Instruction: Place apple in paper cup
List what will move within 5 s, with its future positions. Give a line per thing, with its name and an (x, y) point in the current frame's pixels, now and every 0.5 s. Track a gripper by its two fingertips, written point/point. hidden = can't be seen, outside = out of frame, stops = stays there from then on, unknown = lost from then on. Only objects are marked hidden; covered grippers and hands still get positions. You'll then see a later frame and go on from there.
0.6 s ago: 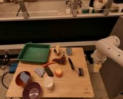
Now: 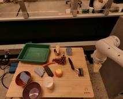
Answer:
robot's right gripper: (95, 71)/(91, 58) (95, 71)/(91, 58) (95, 72)/(91, 58) (91, 71)/(86, 58) (87, 71)/(82, 58) (83, 71)/(76, 58) (80, 70)/(72, 57) (76, 69)/(68, 57) (72, 69)/(64, 58) (70, 69)/(60, 59) (68, 70)/(58, 60)

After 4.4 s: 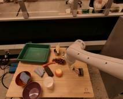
robot's right gripper: (70, 69)/(61, 59) (68, 70)/(59, 60) (66, 71)/(55, 62) (64, 72)/(54, 64) (63, 73)/(53, 65) (63, 75)/(53, 66) (63, 75)/(53, 67) (63, 76)/(52, 68) (62, 76)/(52, 69) (61, 76)/(53, 70) (58, 74)/(55, 72)

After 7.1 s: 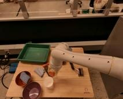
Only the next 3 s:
red-yellow apple: (52, 73) (50, 74) (50, 74) (49, 75) (48, 76) (48, 77) (47, 78)
robot's right gripper: (53, 73)/(52, 73) (51, 75)/(50, 75) (50, 76)/(50, 75) (50, 74)/(49, 74) (49, 74)/(48, 74) (48, 78)/(46, 78) (49, 79)/(47, 79)

